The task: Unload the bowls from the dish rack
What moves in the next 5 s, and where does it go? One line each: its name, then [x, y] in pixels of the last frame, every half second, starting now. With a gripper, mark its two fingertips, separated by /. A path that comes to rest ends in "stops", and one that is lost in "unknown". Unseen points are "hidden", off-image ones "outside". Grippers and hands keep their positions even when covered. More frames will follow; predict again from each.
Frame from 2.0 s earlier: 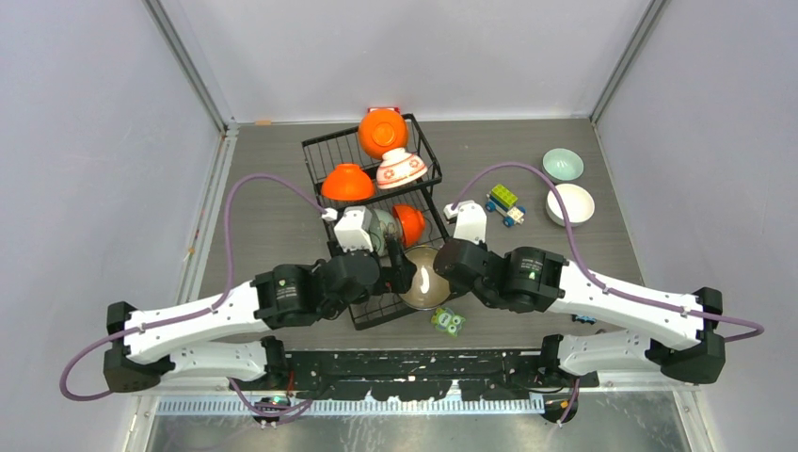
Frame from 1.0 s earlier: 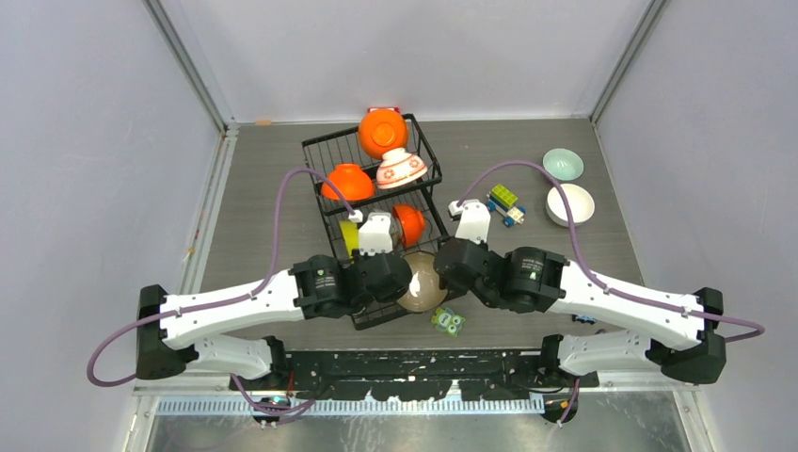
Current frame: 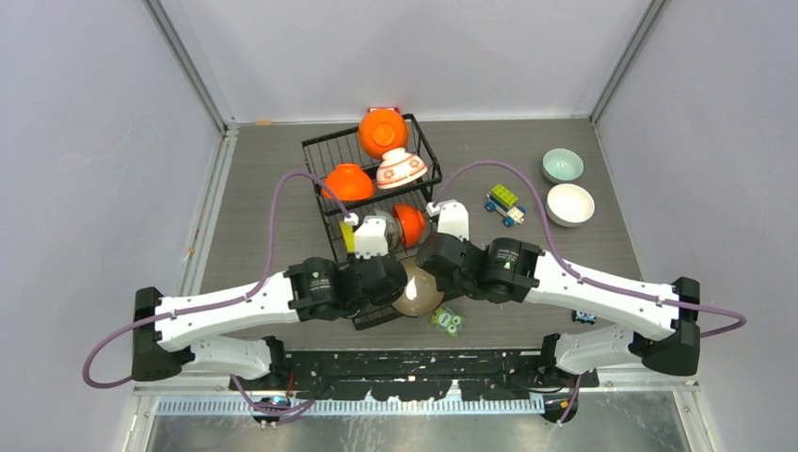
brown bowl with tan interior: [415, 287] [428, 286] [508, 218] [511, 153] [500, 137] [502, 142] [501, 148] stops
robot's left gripper: [387, 279]/[389, 279] [369, 274]/[409, 273] [337, 278]/[374, 276] [319, 290]/[355, 288] [325, 287]/[362, 287] [324, 292]/[359, 289] [323, 293]/[359, 290] [324, 294]/[360, 291] [324, 294]/[360, 291] [312, 278]/[350, 279] [340, 270]/[378, 276]
robot's right gripper: [439, 272]/[444, 270] [455, 273]/[457, 272] [537, 221]/[539, 221] [536, 163]/[537, 164] [525, 145]/[526, 146] [524, 152]/[525, 152] [521, 158]/[522, 159] [519, 161]/[521, 162] [511, 151]/[528, 164] [515, 118]/[537, 136] [480, 217]/[497, 228]

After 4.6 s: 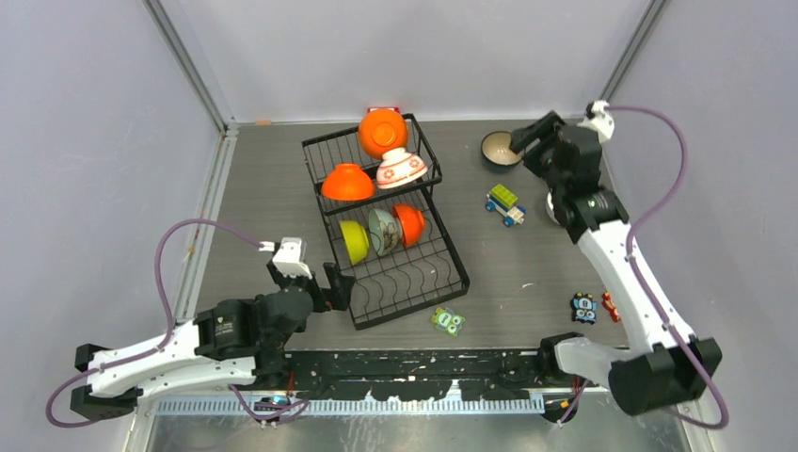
robot's left gripper: [316, 274]/[353, 277] [349, 269]/[386, 275] [338, 260]/[363, 253] [333, 248]/[346, 239] [344, 244]/[353, 237] [344, 252]/[354, 244] [350, 245]/[356, 240] [353, 242]/[355, 240] stops
robot's right gripper: [514, 134]/[534, 151] [474, 228]/[490, 238] [458, 249]/[474, 255] stops

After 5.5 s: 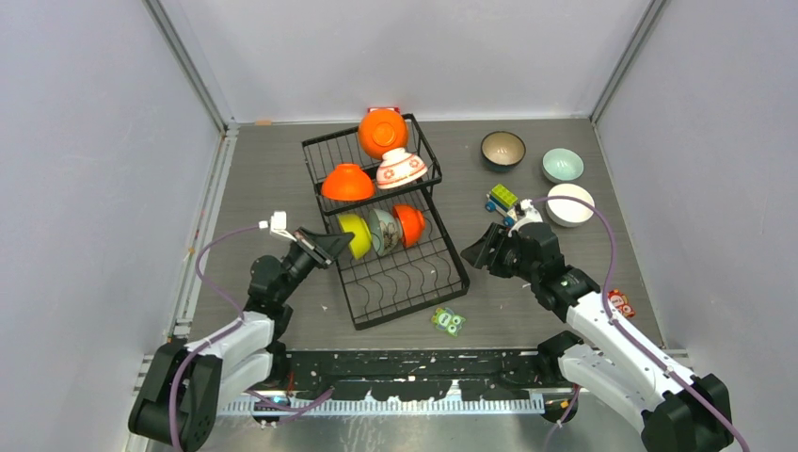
lime green bowl: [355, 237] [362, 248] [376, 269] [394, 287] [398, 294] [402, 301] [405, 306] [405, 306] [409, 300] [426, 274] [440, 268]
robot's left gripper: [350, 233]/[351, 232] [353, 246]/[353, 246] [374, 271]/[374, 271] [395, 309]/[396, 311] [398, 328]/[398, 330] [398, 332]/[398, 334] [399, 334]/[398, 336] [398, 333]/[398, 335] [399, 315]/[397, 330] [392, 278]/[413, 322] [368, 265]/[407, 270]
robot's right gripper: [463, 253]/[480, 259] [464, 255]/[481, 260] [470, 248]/[488, 252] [466, 236]/[487, 237] [436, 273]/[460, 263] [424, 283]/[446, 273] [423, 285]/[438, 276] [421, 294]/[429, 290] [427, 290]/[429, 290] [448, 265]/[450, 265] [463, 262]/[465, 262]

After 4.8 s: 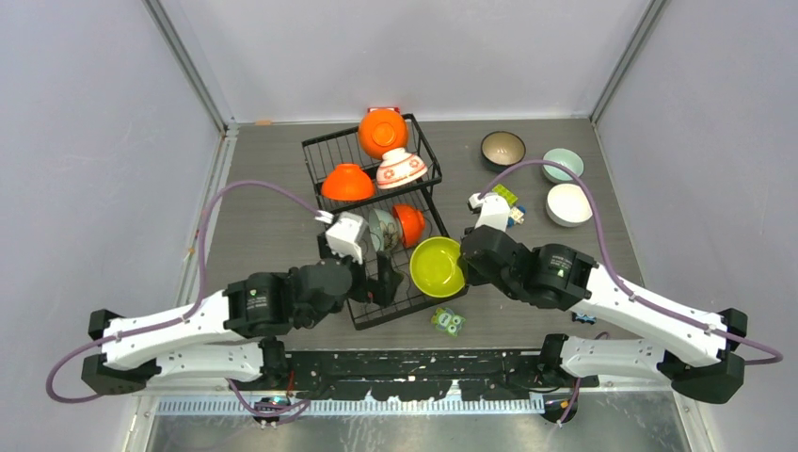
lime green bowl: [439, 267] [437, 268] [431, 267] [426, 265] [427, 269] [428, 271] [435, 267] [479, 227] [539, 170] [530, 135] [488, 120]
robot's left gripper: [364, 261]/[403, 275] [383, 268]/[419, 267] [387, 265]/[410, 263] [397, 266]/[400, 266] [399, 267]/[400, 267] [397, 270]/[399, 270] [372, 271]/[415, 268] [322, 278]/[359, 272] [308, 284]/[347, 281] [304, 287]/[342, 284] [304, 291]/[342, 287]
robot's right gripper: [462, 261]/[464, 260] [460, 264]/[462, 264] [455, 264]/[456, 264] [447, 262]/[449, 262] [438, 262]/[455, 260] [447, 263]/[449, 263] [462, 259]/[463, 259] [528, 215]/[529, 215] [566, 184]/[567, 184] [553, 143]/[554, 144] [505, 131]/[506, 132]

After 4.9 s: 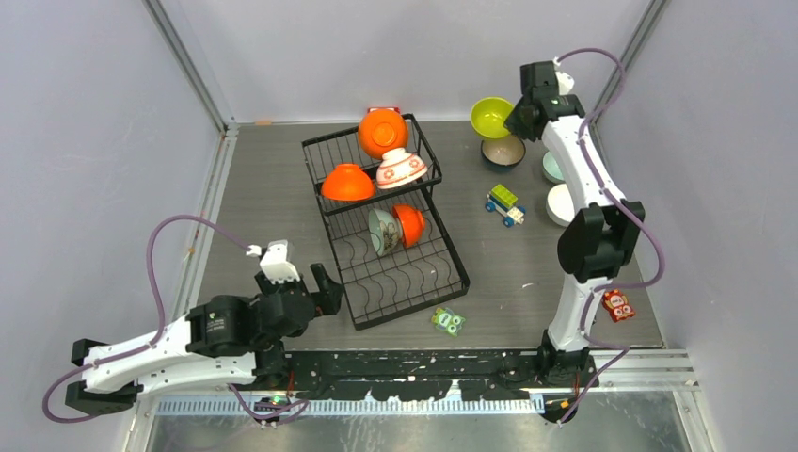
lime green bowl: [493, 119] [457, 133] [450, 147] [448, 156] stops
robot's left gripper: [304, 290]/[342, 286] [305, 291]/[343, 287] [306, 293]/[344, 289] [306, 293]/[344, 289] [306, 294]/[344, 289] [306, 295]/[344, 290] [305, 293]/[343, 290] [334, 281]/[371, 286] [359, 269]/[389, 269] [364, 248]/[388, 246] [377, 243]/[396, 243]
robot's right gripper: [511, 131]/[512, 131] [477, 143]/[478, 143] [468, 155]/[469, 155] [466, 163]/[467, 163] [464, 166]/[466, 167] [459, 164]/[470, 169] [456, 141]/[480, 154] [485, 175]/[509, 189] [467, 253]/[486, 263] stops

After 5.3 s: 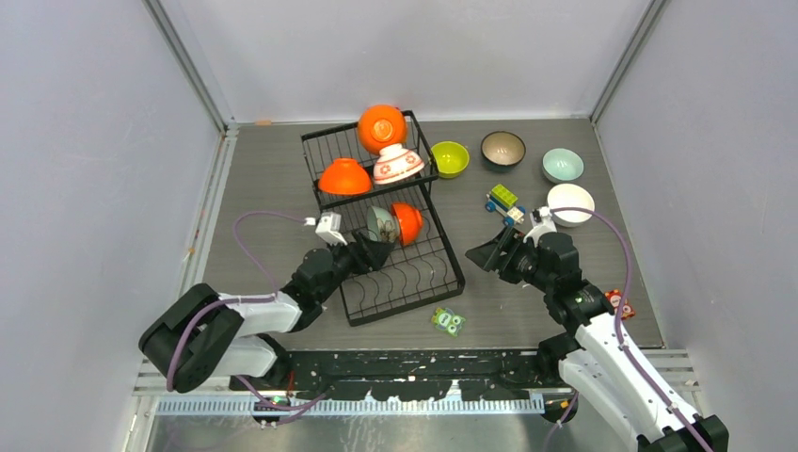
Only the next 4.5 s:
robot's left gripper: [373, 243]/[391, 242] [365, 239]/[381, 238] [352, 242]/[370, 241] [352, 245]/[375, 242] [355, 237]/[374, 234] [366, 235]/[379, 234] [372, 232]/[380, 232] [373, 226]/[375, 226] stops
robot's right gripper: [467, 253]/[485, 261] [446, 270]/[466, 277] [434, 276]/[454, 279] [426, 279]/[450, 282] [434, 272]/[458, 275] [437, 276]/[459, 279] stops

